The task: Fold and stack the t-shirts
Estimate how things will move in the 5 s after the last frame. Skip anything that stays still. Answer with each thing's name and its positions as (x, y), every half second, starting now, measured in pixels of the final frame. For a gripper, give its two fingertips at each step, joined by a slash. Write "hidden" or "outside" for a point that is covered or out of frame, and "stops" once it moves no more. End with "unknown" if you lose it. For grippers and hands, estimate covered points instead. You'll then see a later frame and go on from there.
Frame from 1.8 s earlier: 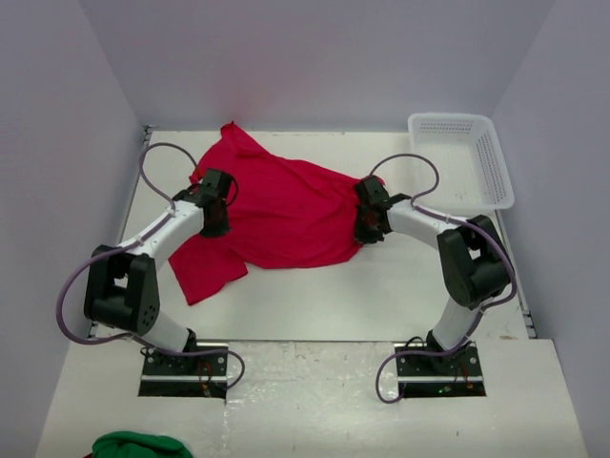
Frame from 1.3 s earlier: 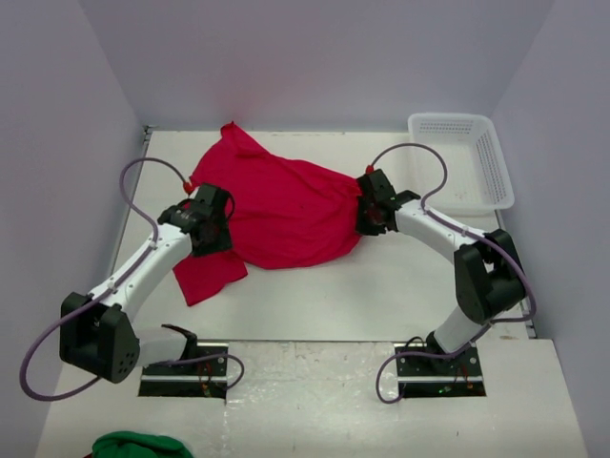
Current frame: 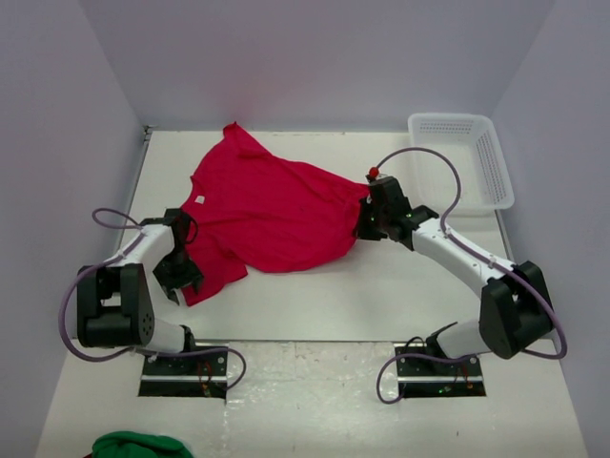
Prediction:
red t-shirt: (266, 216) (266, 216) (267, 215) (270, 207) (272, 204) (277, 192) (287, 168) (247, 139) (264, 183) (258, 157) (248, 167)
robot's left gripper: (179, 303)/(195, 294) (193, 299)/(195, 298) (196, 290)/(196, 290) (166, 230)/(166, 230) (116, 181)/(116, 181) (104, 104)/(104, 104) (154, 67)/(154, 67) (91, 57)/(91, 57) (92, 29)/(92, 29) (150, 32)/(150, 32) (93, 36)/(93, 36)
robot's right gripper: (354, 233)/(354, 233) (355, 231)/(355, 231) (356, 230)/(356, 230) (371, 210)/(371, 210) (402, 174)/(402, 174) (433, 157)/(433, 157) (433, 119)/(433, 119) (446, 124)/(446, 124) (444, 124)/(444, 124) (419, 121)/(419, 121) (435, 129)/(435, 129)

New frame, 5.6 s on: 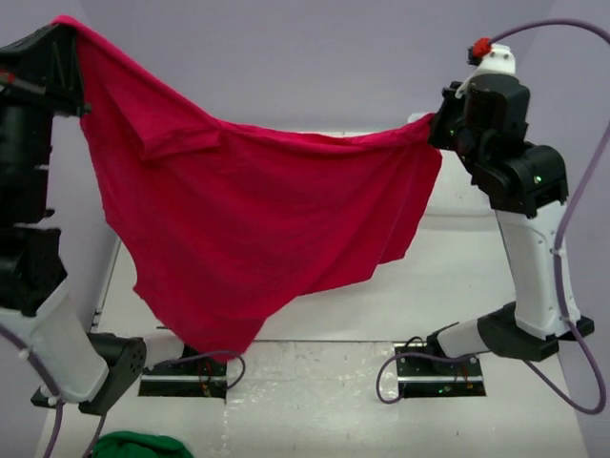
red t-shirt: (238, 202) (296, 231) (287, 218) (282, 216) (263, 185) (262, 198) (261, 191) (259, 171) (258, 152) (286, 210) (289, 216)
robot's left gripper: (74, 17)/(74, 17) (216, 124)/(216, 124) (205, 118)/(205, 118) (194, 117)/(194, 117) (161, 71)/(161, 71) (139, 63)/(139, 63) (165, 78)/(165, 78) (206, 54)/(206, 54) (184, 50)/(184, 50) (217, 215)/(217, 215) (213, 217)/(213, 217)
robot's right gripper: (432, 118)/(432, 118) (374, 163)/(374, 163) (379, 157)/(379, 157) (377, 155)/(377, 155) (401, 142)/(401, 142) (396, 153)/(396, 153) (383, 151)/(383, 151) (384, 107)/(384, 107) (377, 113)/(377, 113) (361, 251)/(361, 251) (357, 270)/(357, 270)

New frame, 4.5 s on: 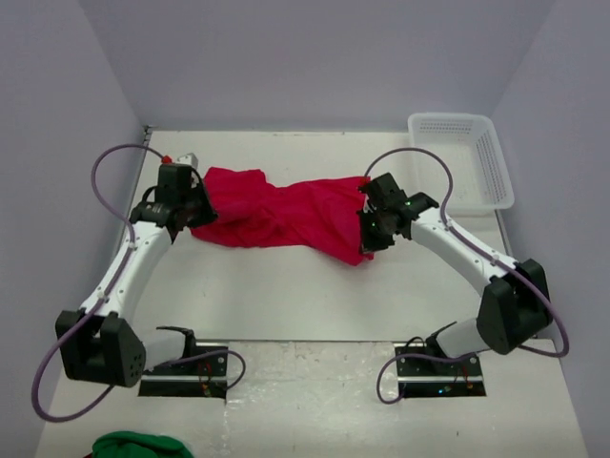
red t-shirt: (287, 213) (290, 216) (291, 218) (291, 218) (291, 218) (296, 223) (299, 227) stops
robot's left gripper: (217, 215)/(217, 215) (213, 217)/(213, 217) (210, 206)/(210, 206) (212, 206)/(212, 206) (212, 204)/(212, 204) (211, 203)/(211, 203) (211, 204)/(211, 204) stops
robot's right gripper: (361, 251)/(361, 251) (357, 270)/(357, 270) (341, 262)/(359, 261) (360, 258)/(360, 258) (362, 263)/(362, 263) (371, 274)/(371, 274) (392, 288)/(392, 288) (359, 283)/(383, 290) (356, 305)/(373, 307) (358, 290)/(375, 292) (364, 301)/(380, 303)

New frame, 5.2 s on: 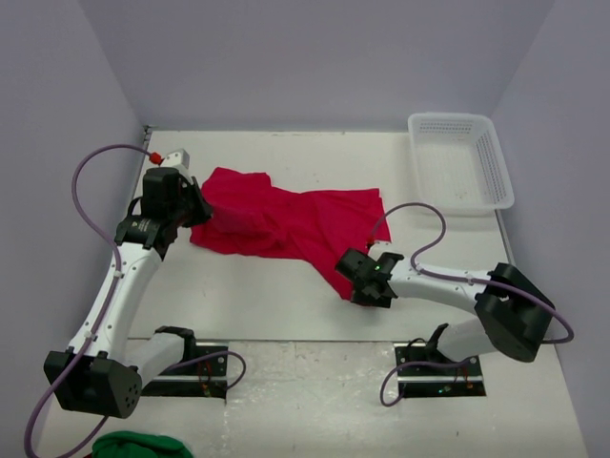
red t-shirt: (299, 227) (299, 227) (297, 226) (285, 220) (276, 203) (267, 187) (260, 191) (247, 201) (258, 222) (270, 197) (266, 178)
robot's left gripper: (211, 208)/(211, 208) (211, 209)/(211, 209) (211, 217)/(211, 217) (208, 217)/(208, 217) (167, 149)/(167, 149) (114, 102)/(114, 102) (90, 81)/(90, 81) (63, 65)/(63, 65) (115, 56)/(115, 56) (160, 79)/(160, 79) (86, 102)/(86, 102)
robot's right gripper: (361, 300)/(377, 302) (361, 299)/(366, 300) (365, 297)/(365, 297) (365, 253)/(365, 253) (411, 200)/(411, 200) (442, 181)/(442, 181) (458, 165)/(458, 165) (481, 159)/(481, 159) (444, 149)/(444, 149) (429, 152)/(429, 152) (466, 159)/(466, 159)

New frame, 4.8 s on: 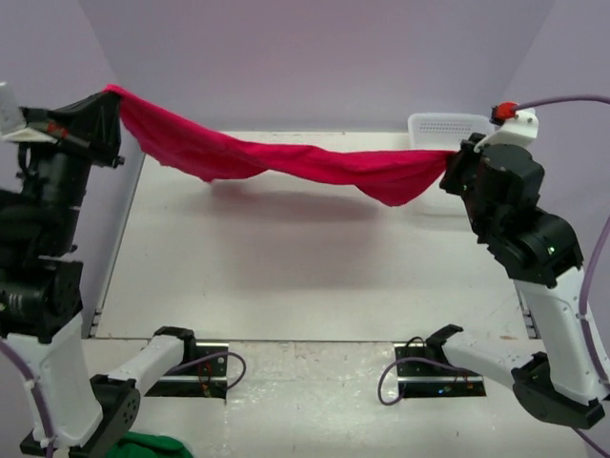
red t-shirt: (267, 156) (265, 208) (270, 229) (282, 208) (285, 203) (287, 202) (287, 203) (286, 206) (285, 209) stops
robot's left gripper: (116, 86)/(116, 86) (92, 95)/(92, 95) (197, 88)/(197, 88) (216, 114)/(216, 114) (212, 126)/(212, 126) (198, 128)/(198, 128) (197, 130)/(197, 130) (201, 142)/(201, 142) (203, 153)/(203, 153) (198, 182)/(198, 182) (196, 189)/(198, 189)
robot's right gripper: (452, 155)/(452, 155) (465, 161)/(465, 161) (381, 155)/(381, 155) (378, 141)/(378, 141) (383, 152)/(383, 152) (400, 144)/(400, 144) (397, 149)/(397, 149) (393, 163)/(393, 163) (388, 178)/(388, 178) (393, 189)/(393, 189) (393, 199)/(393, 199)

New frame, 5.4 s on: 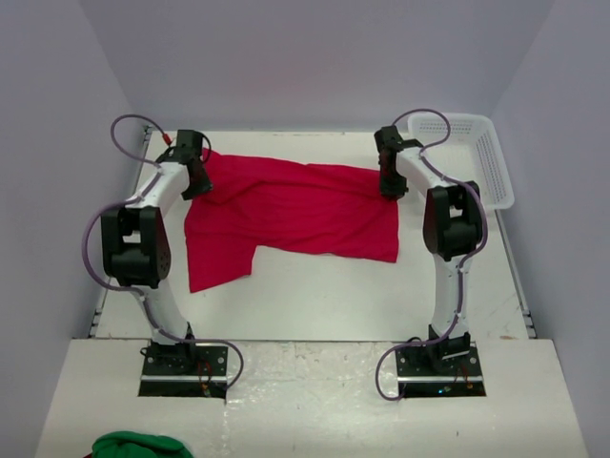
robot's left gripper: (193, 197)/(204, 193) (180, 167)/(186, 164) (222, 165)/(222, 165) (224, 165)/(224, 165) (214, 160)/(214, 160) (185, 177)/(193, 174) (185, 189)/(199, 185) (195, 195)/(206, 192) (205, 189)/(205, 189) (225, 147)/(225, 147) (219, 153)/(219, 153)
robot's right gripper: (391, 199)/(396, 200) (386, 183)/(410, 185) (381, 156)/(381, 156) (371, 186)/(371, 186) (366, 178)/(366, 178) stops

